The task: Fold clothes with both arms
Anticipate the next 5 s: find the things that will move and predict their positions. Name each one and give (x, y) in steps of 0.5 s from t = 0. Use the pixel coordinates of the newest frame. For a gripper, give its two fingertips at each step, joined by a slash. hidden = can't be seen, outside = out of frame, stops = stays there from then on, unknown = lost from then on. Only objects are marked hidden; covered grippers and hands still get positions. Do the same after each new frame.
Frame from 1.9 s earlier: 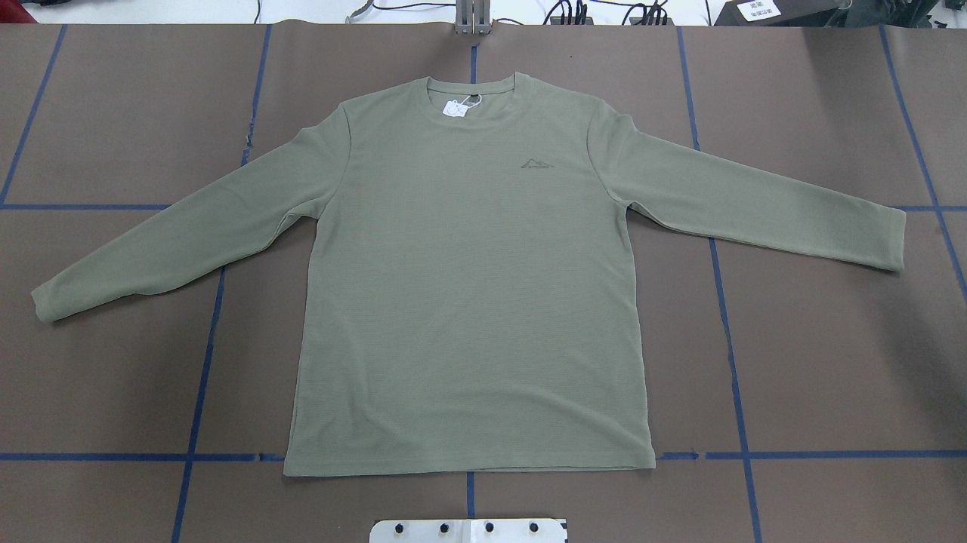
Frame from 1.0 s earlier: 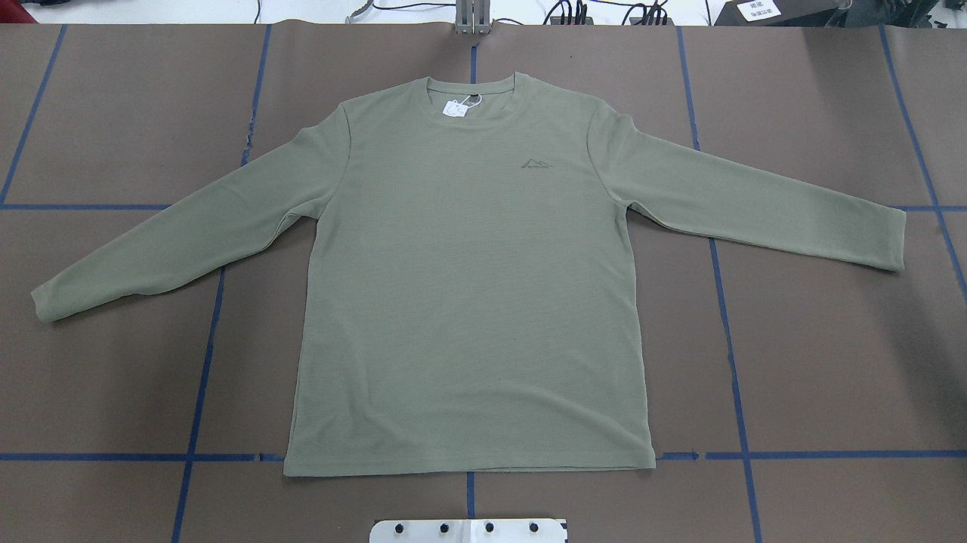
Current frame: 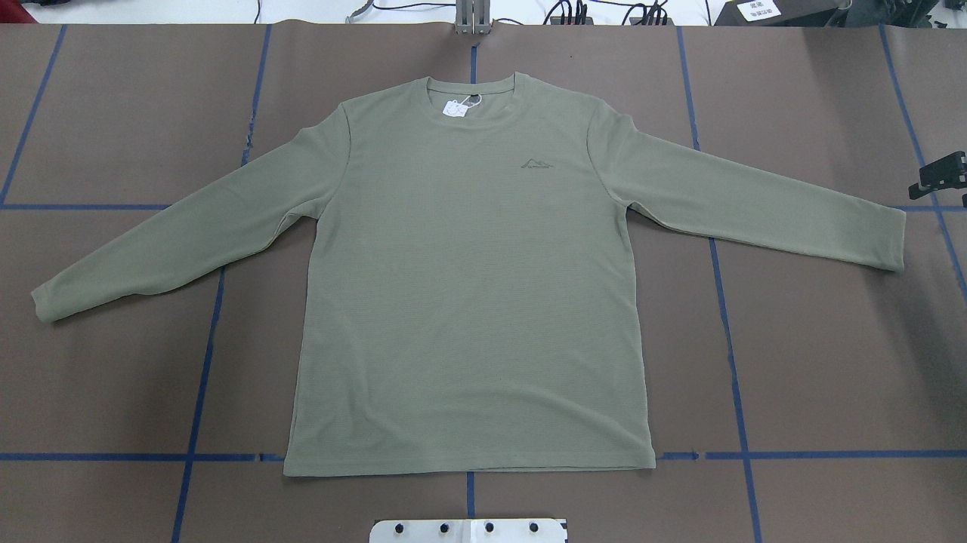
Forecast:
green long-sleeve shirt: (470, 271) (470, 271) (470, 271) (470, 271) (470, 271) (470, 271) (469, 271) (460, 273) (450, 274) (440, 274) (435, 276)
robot's right gripper: (911, 195)/(961, 202) (894, 197)/(942, 207) (883, 213)/(927, 222) (880, 213)/(920, 221) (877, 208)/(916, 215) (886, 212)/(900, 215) (877, 195)/(879, 195) (761, 164)/(763, 165) (567, 137)/(569, 138) (437, 122)/(439, 123) (384, 133)/(386, 134)

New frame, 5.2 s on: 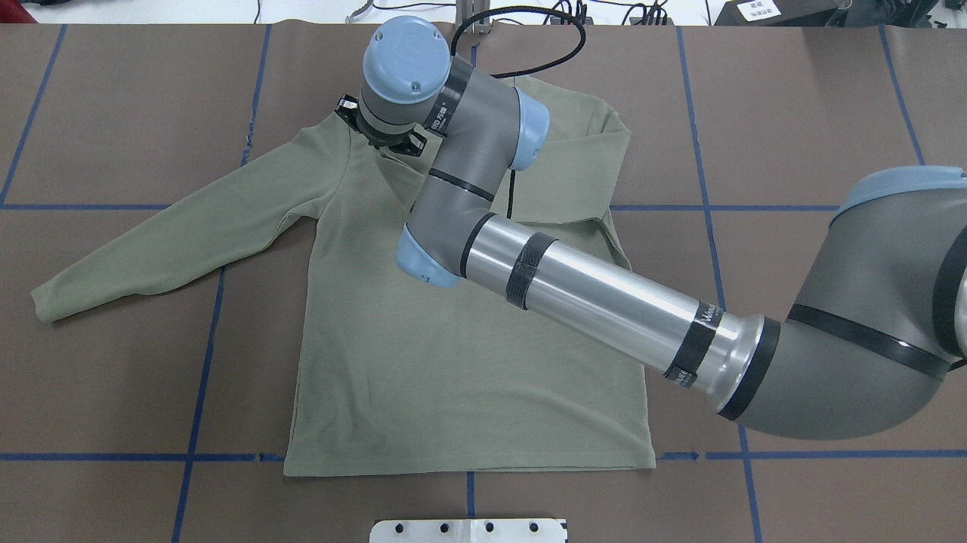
robot's left gripper: outside outside outside outside outside outside outside outside/(5, 239) outside/(29, 263) outside/(38, 289) (10, 293)/(52, 299)
robot's right gripper: (374, 141)/(376, 142) (348, 151)/(350, 152) (334, 151)/(337, 152) (318, 157)/(321, 158) (297, 156)/(317, 166) (280, 115)/(335, 150) (382, 110)/(434, 145) (487, 115)/(537, 148) (509, 120)/(558, 151) stops

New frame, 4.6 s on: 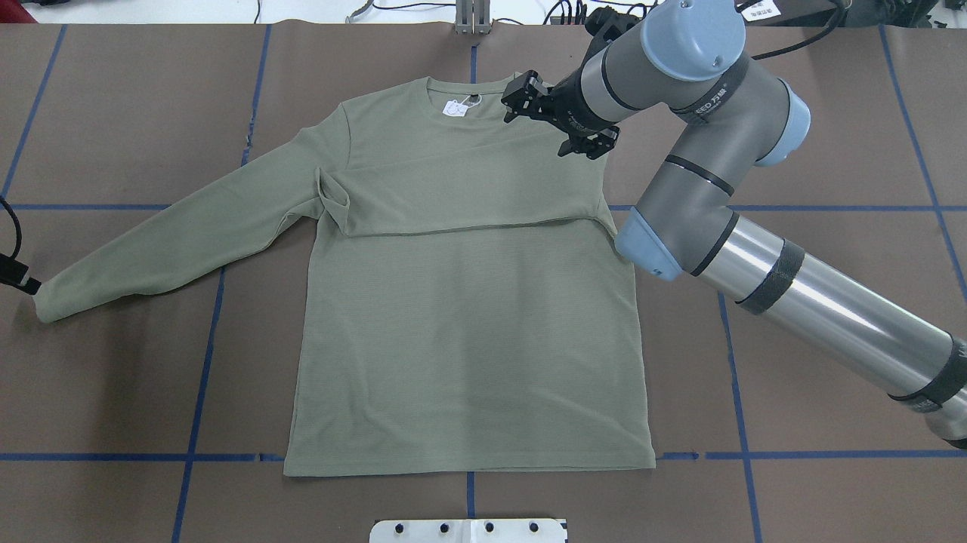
green long-sleeve shirt: (432, 276) (432, 276) (432, 276) (432, 276) (433, 276) (441, 277) (451, 277) (464, 280) (471, 281) stops
robot's left gripper: outside/(41, 292) (14, 295)/(55, 301) (22, 298)/(59, 304) (28, 297)/(61, 303) (58, 293)/(60, 293) (94, 279)/(94, 279) (253, 232)/(254, 231) (450, 174)/(451, 174) (587, 193)/(588, 193) (618, 204)/(619, 203) (608, 212)/(635, 196)
robot's right gripper: (509, 119)/(558, 149) (509, 118)/(558, 149) (512, 120)/(561, 151) (515, 122)/(564, 153) (520, 125)/(569, 156) (536, 136)/(584, 167) (575, 134)/(623, 164) (666, 129)/(714, 154) (758, 119)/(807, 142) (773, 119)/(821, 142) (742, 133)/(790, 158)

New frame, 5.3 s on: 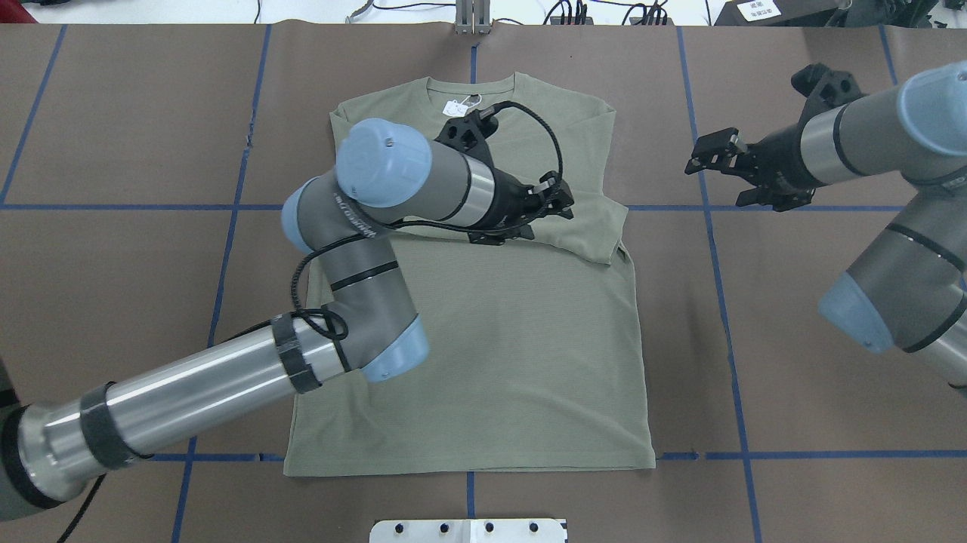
robot's left gripper: (544, 233)/(580, 214) (445, 253)/(482, 239) (427, 258)/(465, 244) (425, 258)/(464, 244) (423, 260)/(462, 246) (423, 261)/(462, 246) (403, 277)/(443, 259) (324, 377)/(368, 358) (281, 434)/(327, 416) (277, 455)/(320, 439) (283, 469)/(318, 455)
robot's right gripper: (686, 175)/(733, 204) (633, 302)/(681, 333) (612, 391)/(662, 422) (611, 432)/(663, 461) (618, 441)/(666, 467) (631, 455)/(647, 464) (634, 468)/(636, 469) (629, 463)/(631, 464) stops

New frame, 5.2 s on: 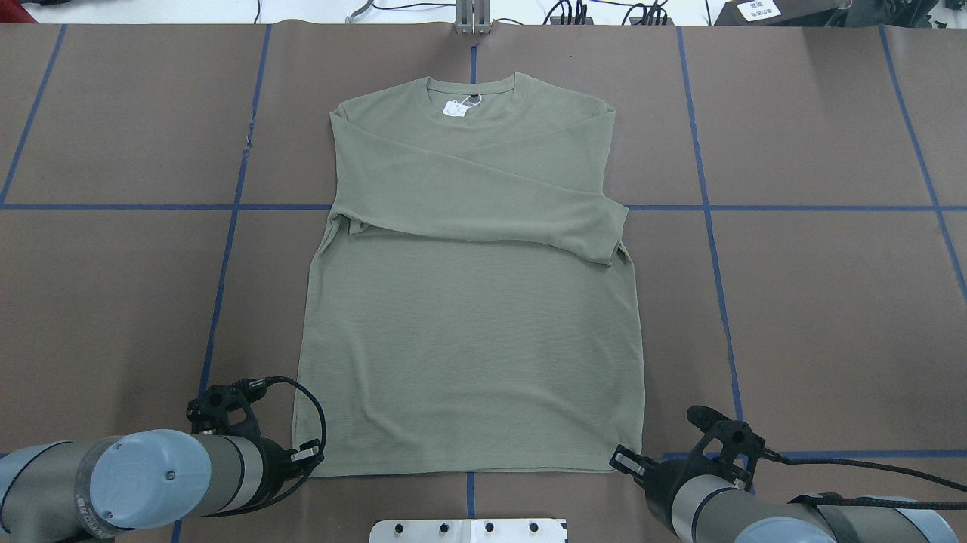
green long-sleeve shirt: (471, 281) (475, 284) (477, 274) (476, 225) (473, 202) (471, 191) stops
robot's left gripper: (292, 470)/(312, 462) (310, 482)/(312, 482) (318, 450)/(320, 449) (326, 281)/(327, 280) (313, 178)/(314, 178) (313, 146)/(314, 145) (314, 126)/(316, 126) (315, 124)/(316, 124) (308, 127)/(320, 122) stops
robot's right gripper: (626, 458)/(628, 459) (633, 452)/(635, 453) (648, 402)/(650, 403) (626, 262)/(628, 263) (623, 159)/(625, 159) (606, 130)/(608, 131) (603, 119)/(604, 120) (602, 118)/(604, 119) (594, 112)/(610, 120) (602, 124)/(648, 148) (621, 193)/(664, 226)

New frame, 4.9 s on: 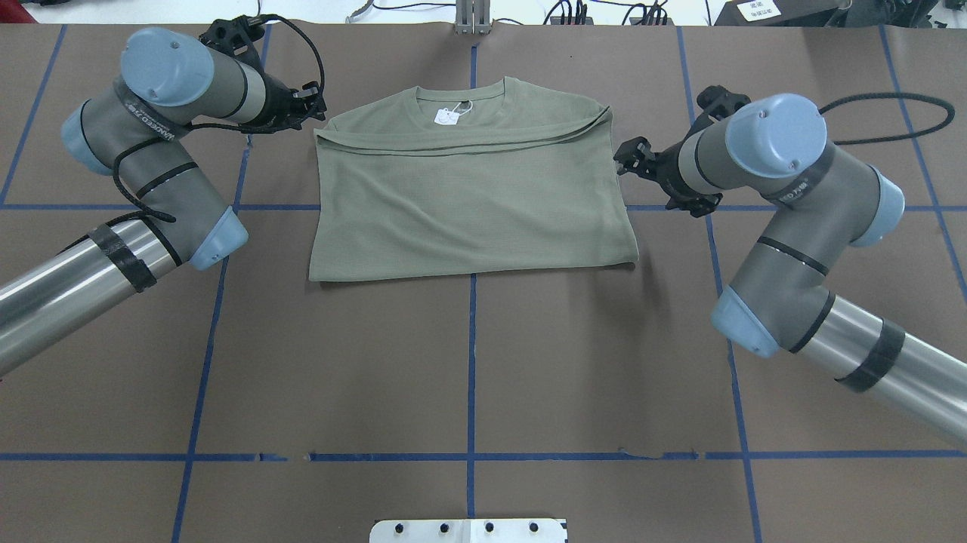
green long-sleeve shirt: (471, 184) (471, 184) (471, 184) (471, 184) (477, 191) (501, 224) (530, 289) (541, 317) stops
robot's left gripper: (303, 124)/(325, 115) (302, 128)/(324, 119) (302, 128)/(324, 119) (302, 128)/(324, 119) (302, 128)/(324, 119) (305, 135)/(327, 126) (306, 166)/(329, 156) (316, 201)/(342, 187) (326, 228)/(358, 210) (326, 272)/(358, 255) (339, 300)/(370, 285)
robot's right gripper: (622, 180)/(666, 211) (609, 223)/(652, 255) (607, 239)/(647, 267) (618, 250)/(636, 262) (630, 258)/(631, 259) (645, 334)/(647, 335) (629, 460)/(630, 461) (629, 503)/(653, 519) (633, 406)/(685, 445) (656, 313)/(706, 349) (670, 284)/(721, 316)

